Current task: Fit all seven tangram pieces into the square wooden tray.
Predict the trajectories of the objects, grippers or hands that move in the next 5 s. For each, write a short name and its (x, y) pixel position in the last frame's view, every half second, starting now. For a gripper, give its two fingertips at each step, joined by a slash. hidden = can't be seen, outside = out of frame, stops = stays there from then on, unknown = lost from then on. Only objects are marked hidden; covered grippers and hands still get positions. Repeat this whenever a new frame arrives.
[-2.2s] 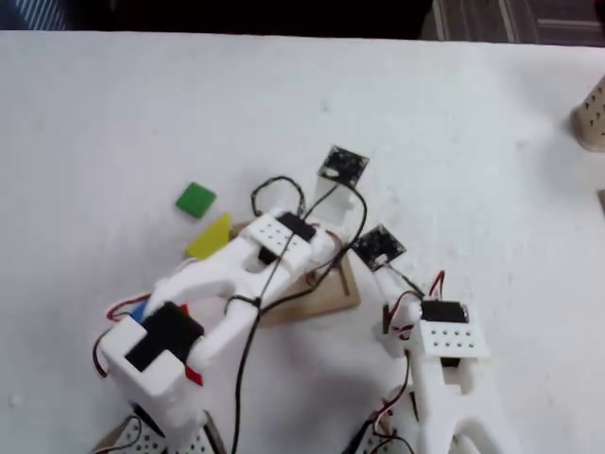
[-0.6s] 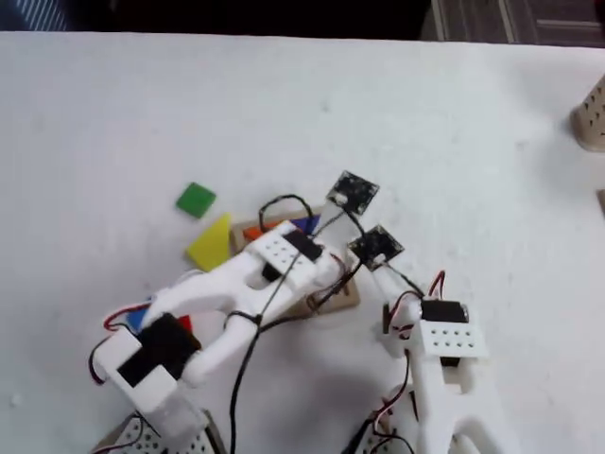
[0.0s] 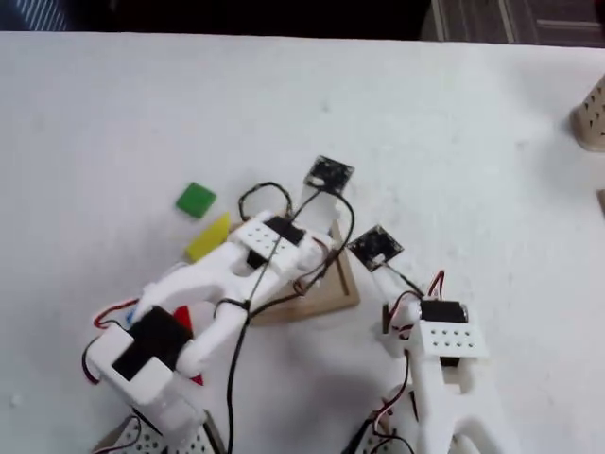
left gripper: (293, 249)/(300, 253) (288, 243)/(295, 248) (272, 247)/(278, 252) (261, 243)/(268, 248) (265, 239)/(271, 244) (266, 238)/(272, 243) (267, 239)/(274, 244) (226, 217)/(253, 224) (177, 206)/(216, 203) (171, 207)/(217, 197) (176, 208)/(221, 194)

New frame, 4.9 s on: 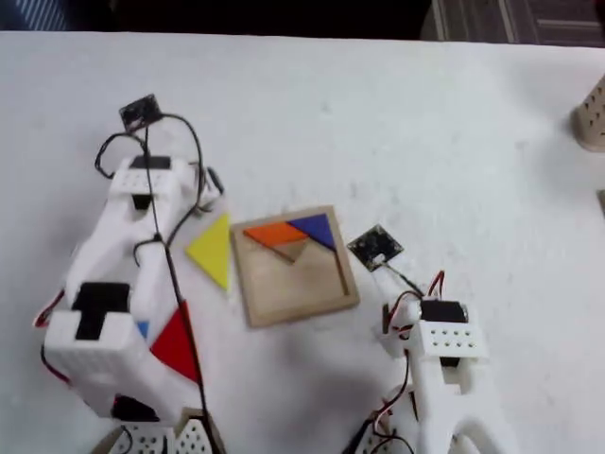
left gripper: (176, 208)/(221, 193) (177, 210)/(219, 197) (179, 208)/(223, 189) (180, 207)/(226, 182) (175, 209)/(218, 191) (171, 212)/(209, 201) (171, 210)/(209, 198) (174, 210)/(233, 189) (172, 212)/(215, 199) (173, 210)/(210, 200) (170, 211)/(206, 205)

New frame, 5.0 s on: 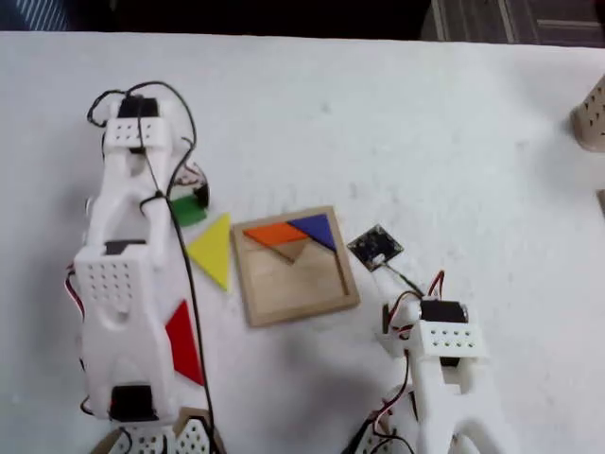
green square: (188, 209) (224, 216) (225, 216) (229, 218) (232, 219) hidden hidden (253, 215) stops
left gripper: (170, 211)/(206, 205) (207, 211)/(241, 212) (213, 213)/(259, 212) (216, 214)/(268, 213) (224, 219)/(269, 223) (236, 224)/(270, 232) (236, 221)/(274, 228) (236, 215)/(281, 217) (234, 211)/(278, 210) (236, 213)/(276, 215) (238, 216)/(278, 220)

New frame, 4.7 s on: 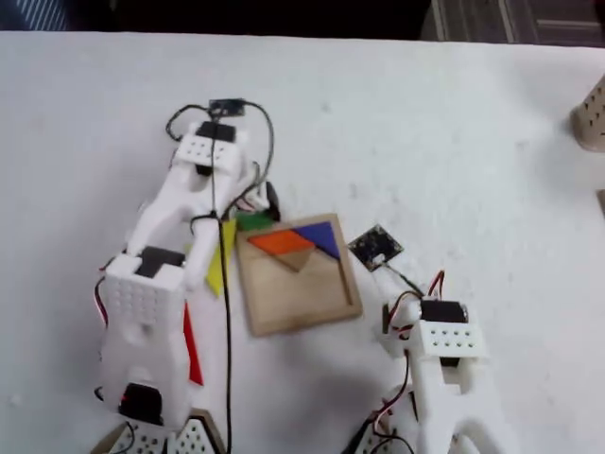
green square: (255, 216) (257, 215) (258, 215) (269, 229) (284, 253) (292, 273) (299, 294) hidden hidden (301, 298) (302, 296)
left gripper: (237, 216)/(278, 220) (239, 216)/(279, 220) (241, 216)/(279, 220) (253, 227)/(290, 235) (264, 241)/(300, 252) (244, 231)/(280, 243) (225, 221)/(259, 234) (186, 210)/(220, 213) (143, 199)/(175, 190) stops
right gripper: (386, 333)/(393, 329) (386, 333)/(393, 329) (386, 333)/(393, 329) (386, 333)/(393, 329) (386, 333)/(393, 329) (386, 333)/(393, 329) (386, 333)/(393, 329) (336, 325)/(343, 320) (273, 316)/(280, 308) (258, 330)/(265, 322) (281, 324)/(288, 317)

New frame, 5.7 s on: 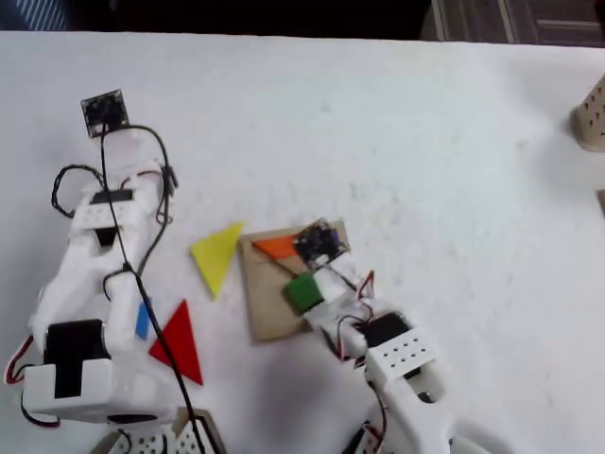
green square: (304, 292) (305, 291) hidden hidden (318, 282) (320, 277) hidden hidden hidden hidden hidden
left gripper: (144, 196)/(176, 187) (144, 196)/(176, 187) (144, 196)/(176, 187) (144, 196)/(176, 187) (144, 196)/(176, 187) (144, 196)/(176, 187) (144, 196)/(176, 187) (144, 196)/(176, 187) (144, 196)/(176, 187) (144, 197)/(176, 188) (107, 230)/(139, 219)
right gripper: (313, 315)/(320, 310) (317, 313)/(324, 308) (282, 313)/(289, 305) (294, 305)/(301, 299) (305, 298)/(313, 293) (305, 294)/(313, 289) (290, 298)/(298, 293) (286, 293)/(294, 288) (296, 288)/(303, 283) (291, 300)/(299, 294) (292, 299)/(300, 292)

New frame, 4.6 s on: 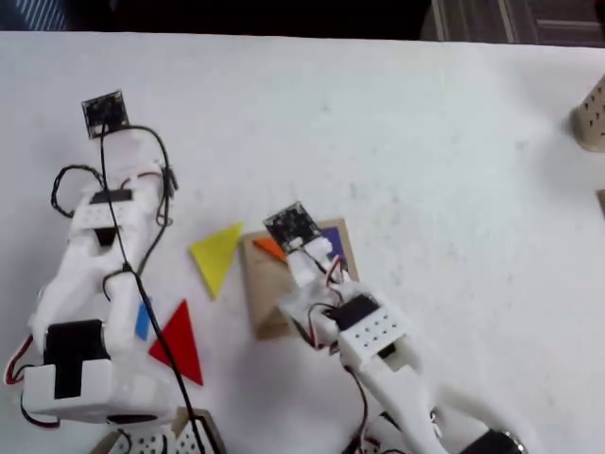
small blue triangle: (141, 318) (141, 318) (141, 318) (141, 318) (140, 314) (142, 312) (146, 313) (148, 312) (148, 307) (146, 303) (141, 301)
left gripper: (144, 197)/(176, 188) (98, 238)/(130, 227) (33, 332)/(56, 320) (83, 327)/(118, 339) (105, 324)/(136, 320) (117, 322)/(147, 316) (124, 320)/(154, 321) (130, 317)/(159, 323) (130, 309)/(161, 307) (128, 300)/(155, 292) (128, 299)/(153, 289)

